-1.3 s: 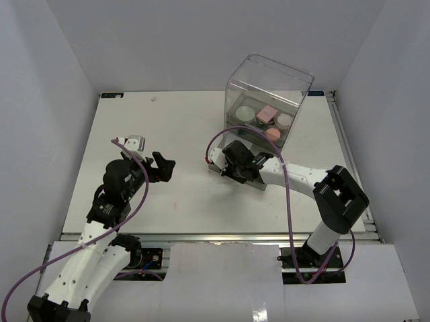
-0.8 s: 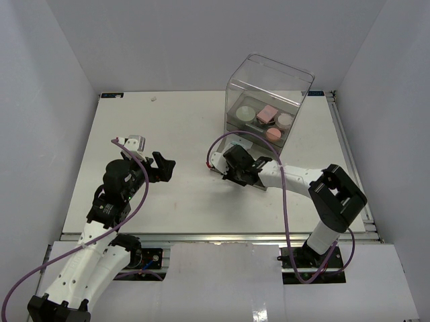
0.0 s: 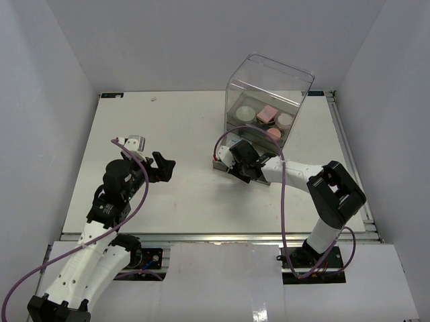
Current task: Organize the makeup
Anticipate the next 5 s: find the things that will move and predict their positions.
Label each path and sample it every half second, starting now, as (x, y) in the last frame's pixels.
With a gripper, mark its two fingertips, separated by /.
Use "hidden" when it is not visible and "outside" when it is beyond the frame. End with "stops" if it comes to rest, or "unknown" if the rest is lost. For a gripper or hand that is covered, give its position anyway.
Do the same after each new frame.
clear plastic organizer drawer: (247, 158) (248, 152) (248, 151) (248, 151) (253, 142) (257, 135) stops
robot's left gripper: (153, 159)/(174, 161) (153, 159)/(174, 161) (153, 159)/(174, 161) (154, 159)/(174, 161) (153, 159)/(174, 161) (153, 159)/(174, 161) (153, 159)/(174, 161) (159, 158)/(179, 162) (171, 159)/(187, 170) (164, 160)/(182, 172) (161, 159)/(179, 171)
robot's right gripper: (243, 176)/(247, 170) (241, 166)/(245, 159) (234, 165)/(239, 154) (227, 175)/(227, 174) (239, 172)/(240, 170) (246, 163)/(251, 153) (249, 159)/(256, 148) (236, 167)/(244, 149) (275, 151)/(292, 135) (289, 166)/(309, 159) (297, 160)/(319, 156)

